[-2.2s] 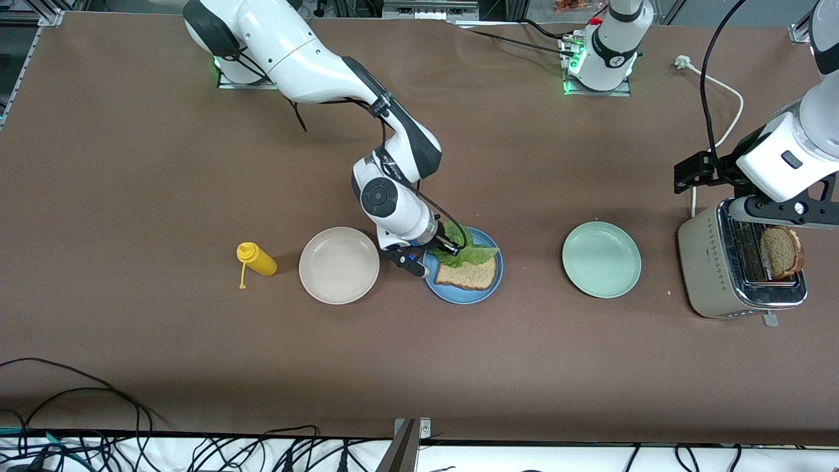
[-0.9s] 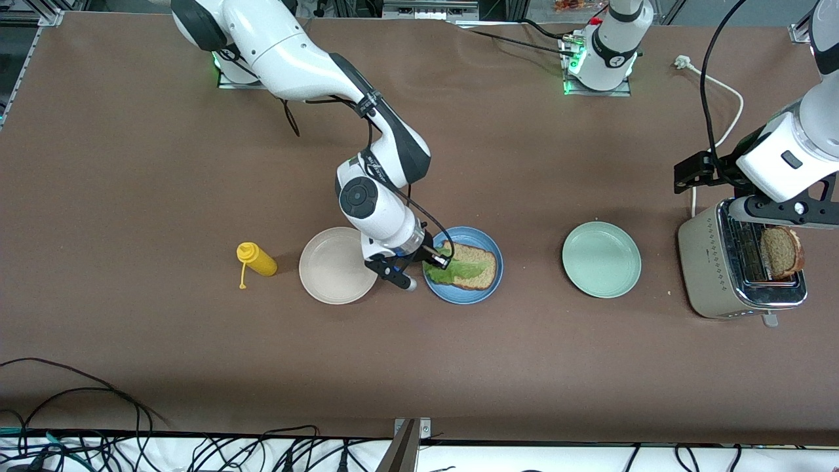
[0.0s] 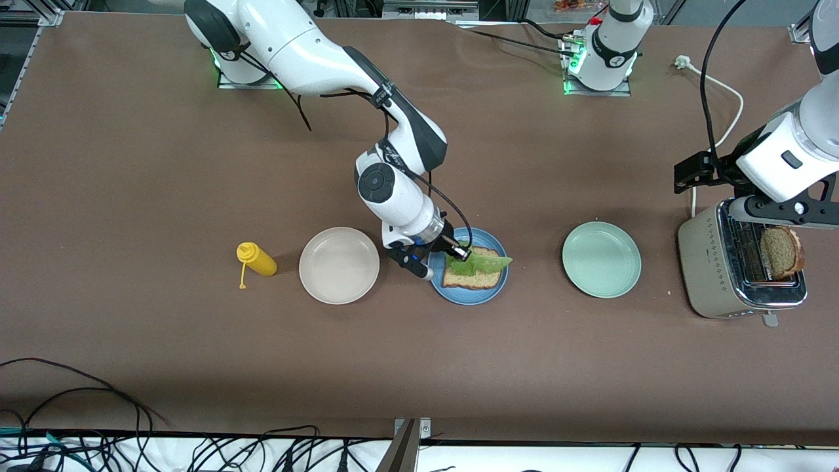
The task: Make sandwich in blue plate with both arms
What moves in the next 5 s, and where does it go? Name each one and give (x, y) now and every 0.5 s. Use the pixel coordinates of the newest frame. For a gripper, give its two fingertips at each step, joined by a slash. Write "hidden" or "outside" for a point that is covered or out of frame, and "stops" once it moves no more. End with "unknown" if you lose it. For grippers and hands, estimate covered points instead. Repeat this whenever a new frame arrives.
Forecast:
green lettuce leaf: (477, 264) (474, 265) (463, 267) stops
robot's right gripper: (460, 258)/(461, 259) (457, 259)/(459, 260) (448, 258)/(462, 265) (423, 250)/(455, 259) (368, 251)/(405, 250) (308, 246)/(343, 232) (244, 252)/(273, 226) (211, 263)/(232, 228) (193, 269)/(203, 231) (208, 275)/(212, 237) (216, 275)/(215, 239)

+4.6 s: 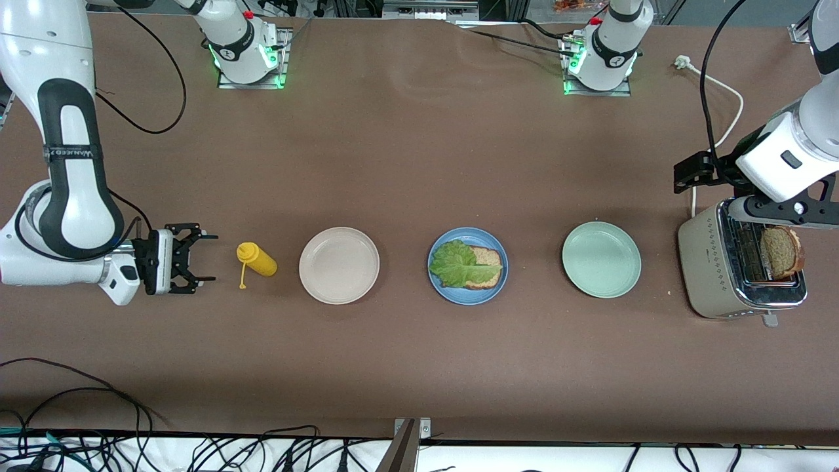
yellow mustard bottle: (257, 260) (257, 260) (257, 260) (258, 257) (259, 254) (265, 260) (277, 272) (284, 269) (322, 259) (355, 243) (375, 236)
robot's right gripper: (212, 276)/(214, 238) (217, 275)/(216, 239) (234, 278)/(232, 243) (254, 275)/(252, 243) (265, 272)/(263, 245) (271, 275)/(271, 259) (276, 280)/(276, 265) (272, 273)/(274, 261) (292, 262)/(295, 250) (320, 246)/(323, 235) (341, 238)/(345, 228)

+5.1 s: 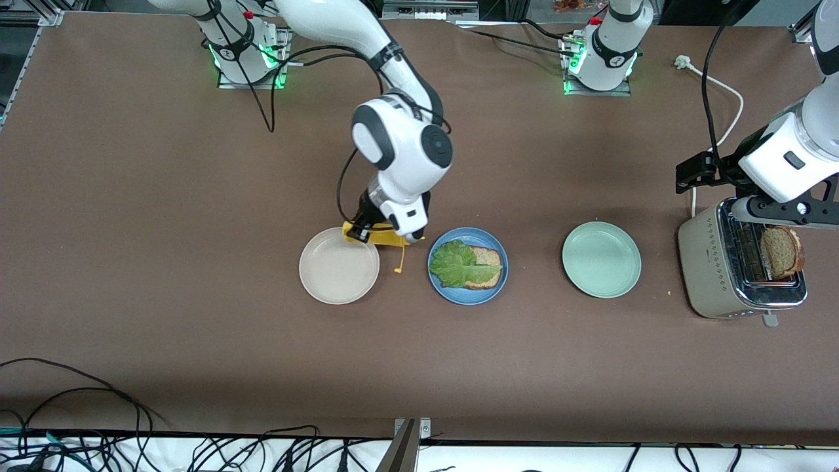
yellow mustard bottle: (380, 235) (392, 235) (389, 241) (387, 247) (380, 254) (365, 268) (339, 272) (303, 274) (269, 275) (264, 273) (273, 273)
robot's left gripper: (680, 187)/(735, 192) (680, 187)/(735, 192) (680, 187)/(735, 192) (680, 187)/(735, 192) (679, 187)/(735, 192) (680, 187)/(735, 192) (681, 186)/(736, 191) (680, 182)/(735, 188) (681, 182)/(735, 187) (716, 188)/(770, 188) (735, 199)/(786, 195)
robot's right gripper: (350, 235)/(353, 225) (363, 237)/(365, 228) (360, 243)/(362, 235) (357, 248)/(359, 240) (355, 251)/(358, 242) (336, 268)/(339, 258) (313, 268)/(316, 257) (279, 279)/(282, 267) (260, 278)/(260, 266) (272, 277)/(272, 266) (279, 276)/(279, 265)

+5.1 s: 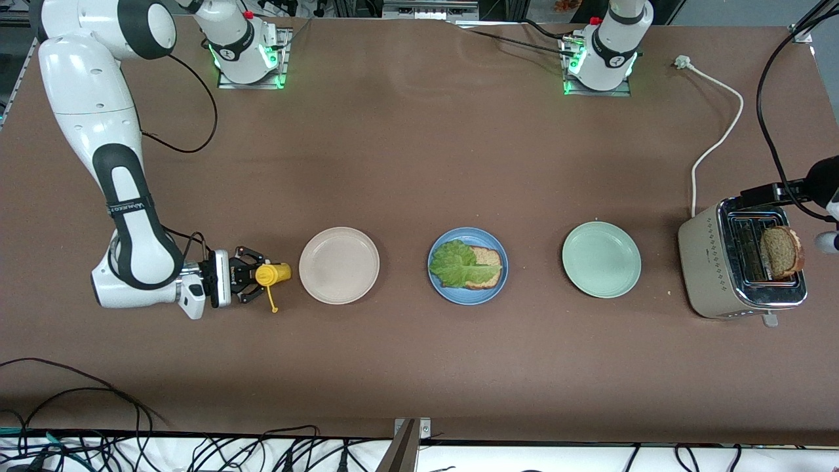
toasted bread slice: (781, 253) (781, 253) (781, 253) (781, 253) (781, 253) (780, 252) (782, 253) (797, 246) (739, 234) (649, 226) (542, 227)
robot's left gripper: (739, 203)/(789, 198) (751, 205)/(799, 198) (764, 216)/(815, 208) (783, 243)/(831, 240) (777, 243)/(820, 241) (771, 242)/(793, 241) (779, 243)/(785, 242) (808, 230)/(812, 230) (775, 210)/(780, 211) (666, 204)/(670, 206) (548, 214)/(551, 216)
robot's right gripper: (278, 276)/(278, 265) (275, 283)/(274, 259) (250, 291)/(249, 257) (198, 287)/(200, 250) (165, 270)/(180, 234) (149, 239)/(183, 218) (100, 221)/(148, 207) (71, 181)/(122, 172) (71, 182)/(121, 175) (65, 182)/(117, 175) (59, 181)/(112, 175)

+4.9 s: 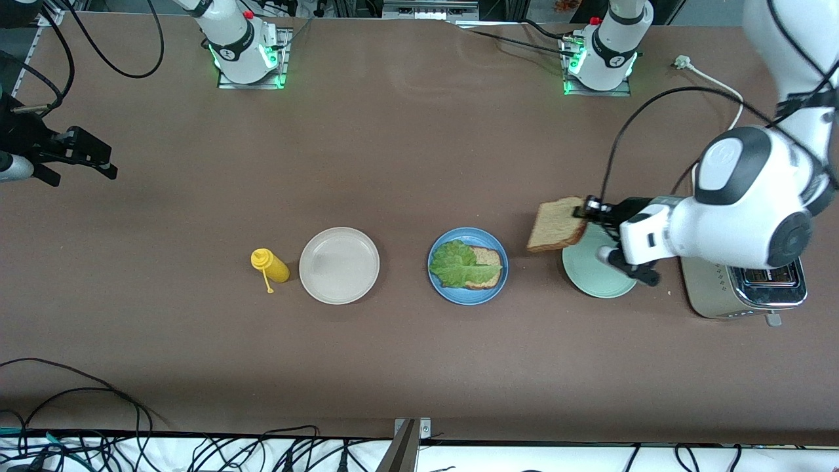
toasted bread slice: (557, 224) (500, 235) (461, 244) (465, 250) (471, 259) (472, 264) stops
robot's left gripper: (574, 211)/(577, 212) (505, 227)/(507, 229) (476, 233)/(478, 234) (486, 241)/(488, 243) (488, 250)/(491, 254) (496, 252)/(508, 269) (528, 259)/(544, 279) (568, 251)/(596, 273) (617, 207)/(660, 225) (640, 175)/(691, 188) (675, 157)/(731, 165)
robot's right gripper: (60, 181)/(112, 175) (48, 180)/(101, 176) (51, 183)/(103, 178) (50, 183)/(103, 178) (50, 183)/(103, 178) (50, 183)/(103, 178) (50, 183)/(103, 178) (50, 183)/(103, 179) (47, 183)/(100, 179) (46, 181)/(99, 177) (40, 179)/(94, 175)

